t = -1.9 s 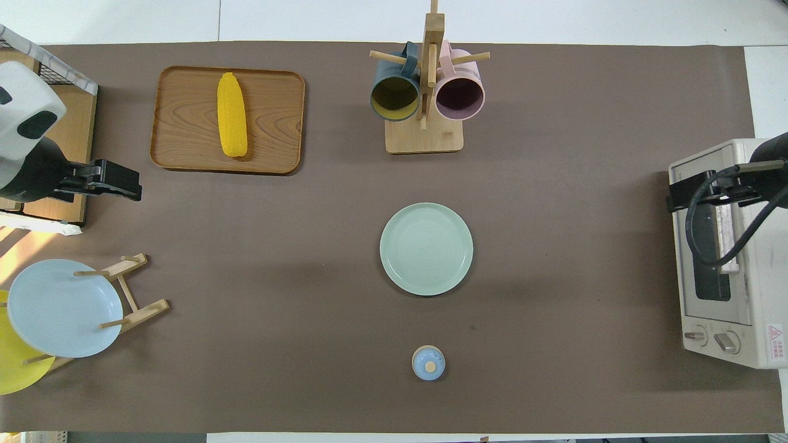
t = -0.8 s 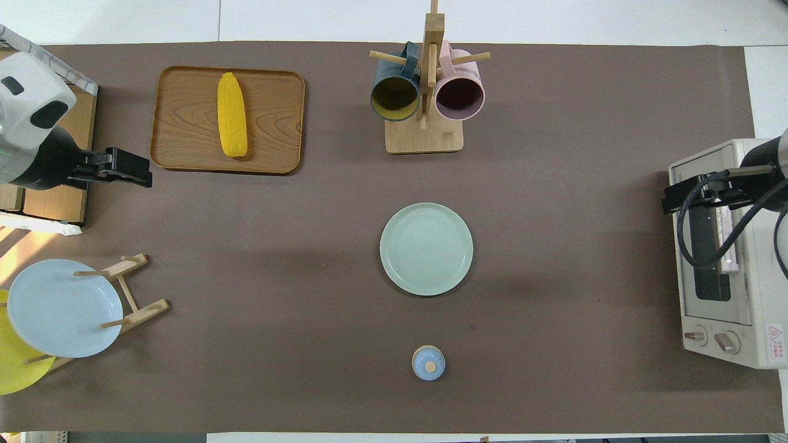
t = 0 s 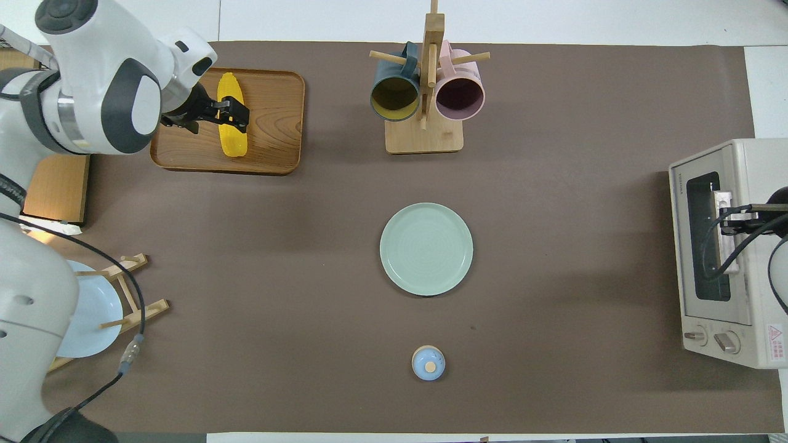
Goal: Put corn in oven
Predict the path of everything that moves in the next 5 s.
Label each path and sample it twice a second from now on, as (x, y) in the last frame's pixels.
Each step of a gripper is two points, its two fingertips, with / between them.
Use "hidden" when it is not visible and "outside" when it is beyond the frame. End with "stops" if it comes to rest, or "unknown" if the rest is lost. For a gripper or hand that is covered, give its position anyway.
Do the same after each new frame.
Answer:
yellow corn cob: (232, 114) (232, 114) (232, 114) (232, 113) (227, 112) (271, 157) (374, 230) (415, 248) (423, 250) stops
oven door with glass window: (710, 235) (710, 235) (710, 235) (702, 235) (672, 237) (651, 240) (643, 241) stops
robot's left gripper: (241, 125)/(197, 126) (249, 116)/(208, 117) (248, 116)/(209, 115) (243, 116)/(219, 115) (237, 109)/(211, 111) (306, 179)/(278, 182) (394, 236)/(367, 239) (431, 249)/(405, 250) (437, 254)/(411, 254) (407, 222)/(360, 226) (293, 162)/(241, 173)
robot's right gripper: (727, 228)/(726, 228) (730, 229)/(730, 229) (729, 230)/(729, 230) (715, 230)/(714, 230) (651, 233)/(650, 233) (605, 236)/(604, 236) (596, 238)/(595, 238) (591, 242)/(591, 242) (566, 232)/(566, 232) (581, 221)/(548, 220) (514, 214)/(463, 217)

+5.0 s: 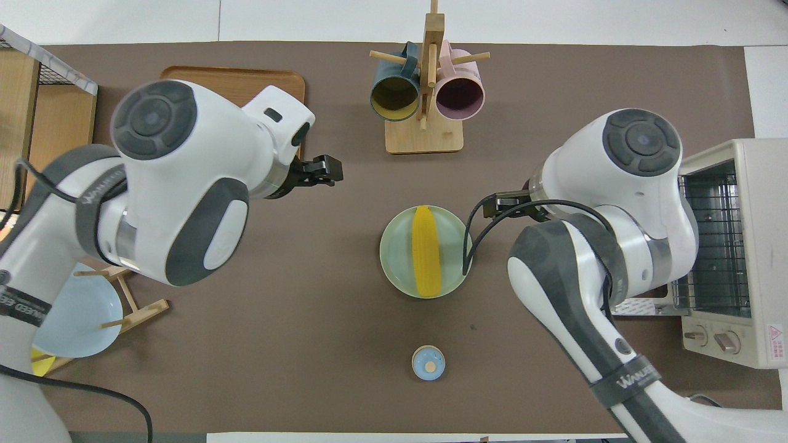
yellow corn cob: (426, 251) (426, 251) (426, 251) (443, 244) (460, 237) hidden hidden hidden hidden hidden hidden
pale green plate: (426, 249) (426, 249) (426, 249) (440, 243) (454, 237) hidden hidden hidden (710, 244) stops
robot's left gripper: (296, 163)/(243, 173) (163, 165)/(105, 170) (143, 189)/(81, 192) stops
robot's right gripper: (516, 214)/(466, 216) (396, 232)/(353, 232) (391, 242)/(365, 242) (386, 250)/(385, 250) (412, 239)/(411, 240) (515, 217)/(514, 217) (622, 233)/(620, 233) (662, 243)/(661, 244) (666, 251)/(665, 251) (670, 249)/(669, 249) (680, 247)/(657, 248)

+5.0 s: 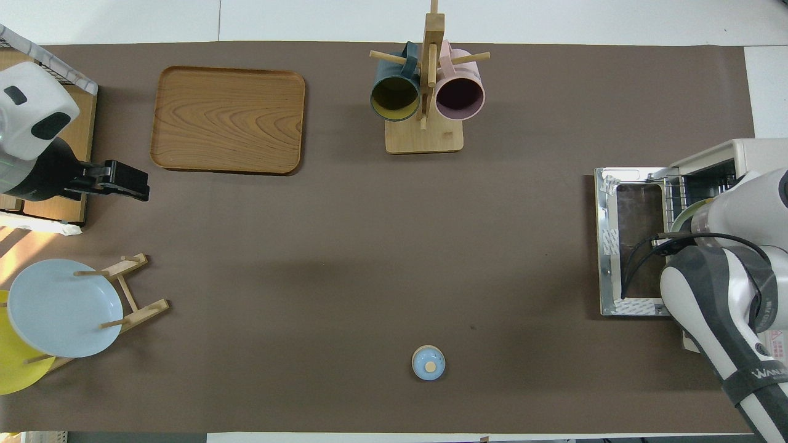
oven door with glass window: (640, 241) (640, 241) (640, 241) (648, 240) (665, 238) (682, 236) (697, 235) (710, 235) stops
robot's right gripper: (680, 248)/(657, 248) (623, 227)/(622, 227) (582, 227)/(582, 227) (585, 229)/(585, 229) (594, 230)/(594, 230) (640, 224)/(639, 224) (711, 221)/(710, 221) (727, 228)/(712, 231) (722, 220)/(685, 226) (709, 206)/(648, 219) (709, 200)/(649, 213)

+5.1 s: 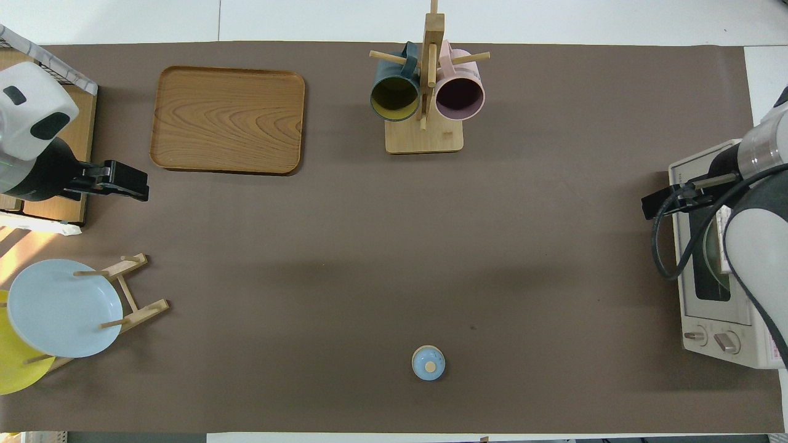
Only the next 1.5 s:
robot's right gripper: (710, 198)/(649, 211) (710, 199)/(649, 211) (714, 196)/(651, 206) (724, 191)/(659, 201)

